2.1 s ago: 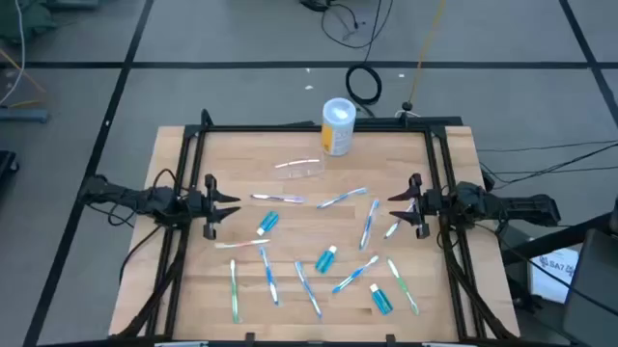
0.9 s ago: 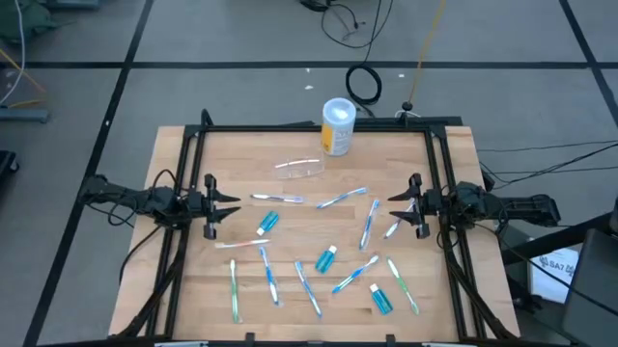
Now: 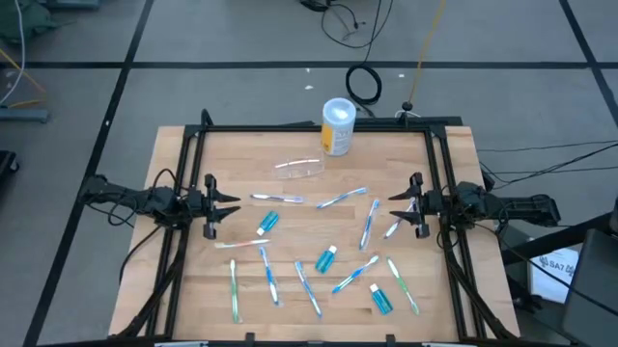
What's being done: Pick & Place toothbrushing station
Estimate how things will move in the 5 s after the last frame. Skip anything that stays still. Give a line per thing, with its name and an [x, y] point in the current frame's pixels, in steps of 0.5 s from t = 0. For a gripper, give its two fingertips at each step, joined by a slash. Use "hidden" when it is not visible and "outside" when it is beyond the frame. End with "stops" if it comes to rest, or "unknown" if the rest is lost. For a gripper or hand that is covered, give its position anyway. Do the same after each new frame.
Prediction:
pink and white toothbrush: [242, 244] [242, 244] [242, 244] [242, 244] [242, 244] [242, 244] [242, 244] [240, 243] [242, 244] [250, 238] [263, 216]
robot's left gripper: [241, 201]/[241, 208] [239, 195]/[239, 202] [251, 195]/[252, 202] [256, 208]/[258, 215] [228, 234]/[231, 240] [221, 237]/[224, 243] [237, 242]/[239, 248] [234, 241]/[235, 248] [235, 244]/[235, 246] [244, 236]/[244, 236] [262, 208]/[262, 208]
robot's right gripper: [390, 213]/[389, 201] [395, 208]/[393, 196] [398, 190]/[398, 178] [370, 196]/[371, 185] [344, 206]/[345, 196] [342, 205]/[343, 195] [342, 204]/[343, 195] [342, 204]/[343, 195] [342, 204]/[343, 195] [341, 201]/[342, 191] [309, 194]/[311, 183]

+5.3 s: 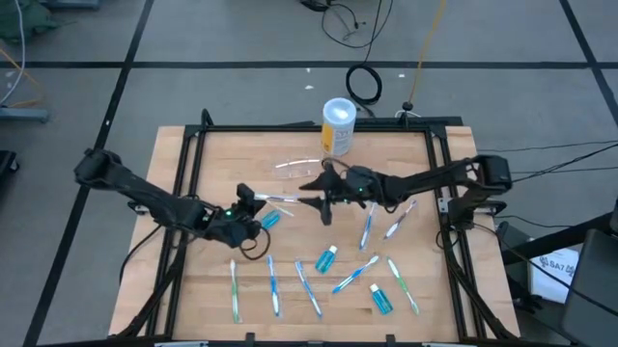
pink and white toothbrush: [270, 203] [287, 201] [289, 197] [288, 197] [288, 194] [289, 192] [289, 192] [288, 195] stops
robot's left gripper: [267, 202]/[267, 202] [285, 201]/[285, 201] [291, 198]/[291, 198] [292, 197]/[292, 197] [292, 194]/[292, 196] [292, 192]/[293, 199] [276, 189]/[281, 201] [262, 190]/[265, 203] [274, 190]/[275, 203] [279, 194]/[279, 207] [295, 193]/[295, 207]
robot's right gripper: [297, 198]/[299, 188] [293, 201]/[294, 192] [294, 202]/[294, 193] [295, 204]/[295, 198] [295, 199]/[295, 198] [295, 196]/[296, 195] [296, 195]/[296, 194] [293, 202]/[293, 201] stops

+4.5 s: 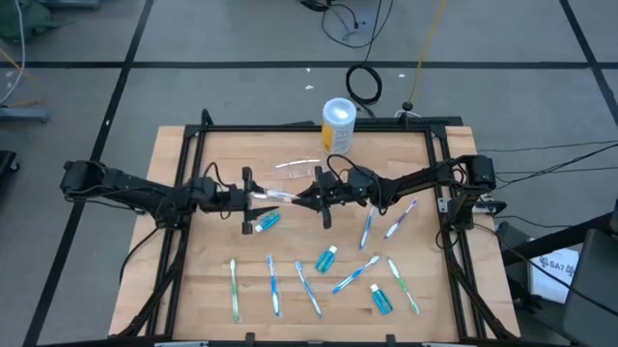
pink and white toothbrush: [289, 197] [290, 199] [290, 197] [291, 195] [283, 186] [271, 173] [272, 166] [280, 167] [284, 168] stops
robot's left gripper: [279, 194]/[279, 207] [295, 193]/[295, 207] [295, 194]/[295, 198] [295, 195]/[295, 196] [287, 191]/[287, 192] [277, 167]/[277, 167] [274, 157]/[275, 157] [274, 160]/[278, 164] [271, 155]/[277, 162] [273, 177]/[276, 186] [275, 212]/[277, 222]

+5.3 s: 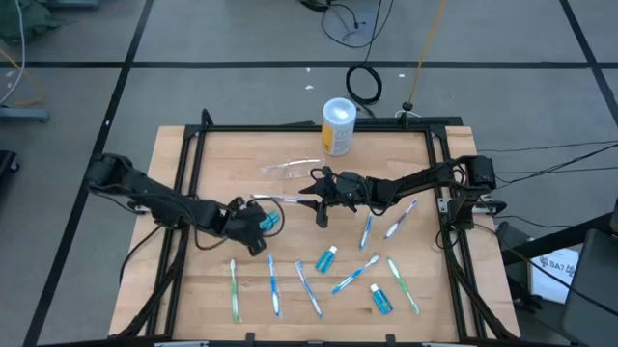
small teal mouthwash bottle: [267, 221] [267, 221] [267, 221] [271, 222] [279, 224] [291, 217] [299, 211] [301, 208] stops
robot's left gripper: [262, 221]/[266, 229] [258, 224]/[262, 232] [254, 222]/[258, 230] [260, 224]/[263, 231] [273, 228]/[275, 235] [286, 214]/[286, 222] [289, 202]/[287, 208] [294, 201]/[291, 204] stops
robot's right gripper: [298, 201]/[299, 193] [298, 201]/[299, 193] [298, 201]/[299, 193] [298, 203]/[299, 195] [298, 214]/[298, 205] [299, 227]/[297, 213] [299, 215]/[299, 203] [301, 219]/[301, 207] [301, 218]/[301, 211] stops

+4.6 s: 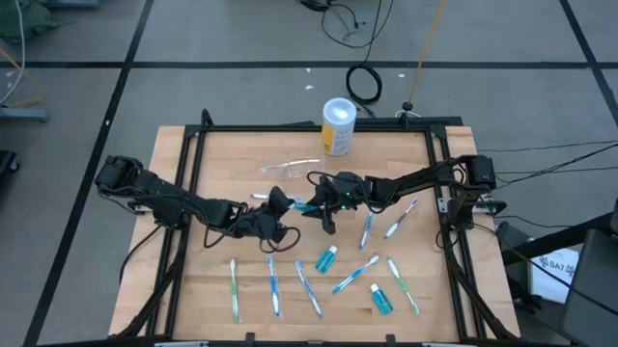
small teal mouthwash bottle: [302, 206] [302, 206] [301, 206] [300, 206] [298, 208] [295, 199] stops
robot's left gripper: [294, 200]/[292, 205] [294, 201]/[292, 207] [294, 199]/[292, 208] [287, 195]/[288, 208] [270, 193]/[272, 210] [271, 184]/[272, 200] [284, 189]/[285, 205] [300, 189]/[300, 204] [302, 191]/[302, 206] stops
robot's right gripper: [302, 214]/[302, 209] [302, 214]/[302, 208] [302, 214]/[302, 208] [302, 213]/[302, 208] [297, 215]/[296, 209] [292, 203]/[293, 197] [291, 202]/[292, 195] [291, 202]/[292, 195] [291, 202]/[292, 195] [292, 203]/[292, 196] [294, 205]/[296, 193]

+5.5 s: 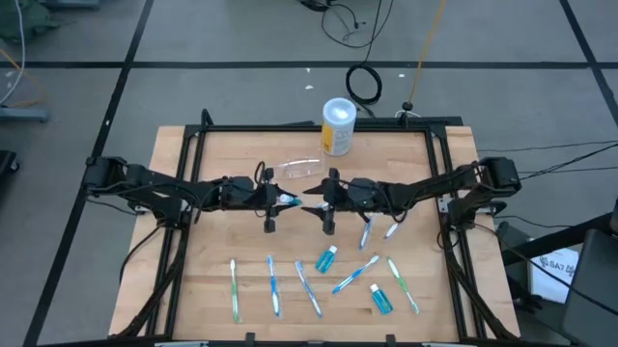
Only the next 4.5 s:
small teal mouthwash bottle: [291, 200] [292, 200] [293, 200] [293, 200] [293, 200] [294, 198] [300, 178] [303, 162] [306, 157] [308, 151]
robot's left gripper: [297, 198]/[298, 205] [299, 198]/[299, 206] [299, 198]/[299, 205] [297, 198]/[298, 205] [297, 198]/[297, 205] [295, 197]/[296, 205] [290, 189]/[292, 203] [268, 156]/[274, 170] [237, 131]/[247, 144] [234, 124]/[245, 135]
robot's right gripper: [301, 207]/[304, 193] [293, 205]/[295, 191] [285, 208]/[286, 193] [283, 203]/[284, 191] [284, 199]/[285, 193] [284, 199]/[285, 193] [291, 181]/[293, 176] [296, 145]/[300, 140] stops

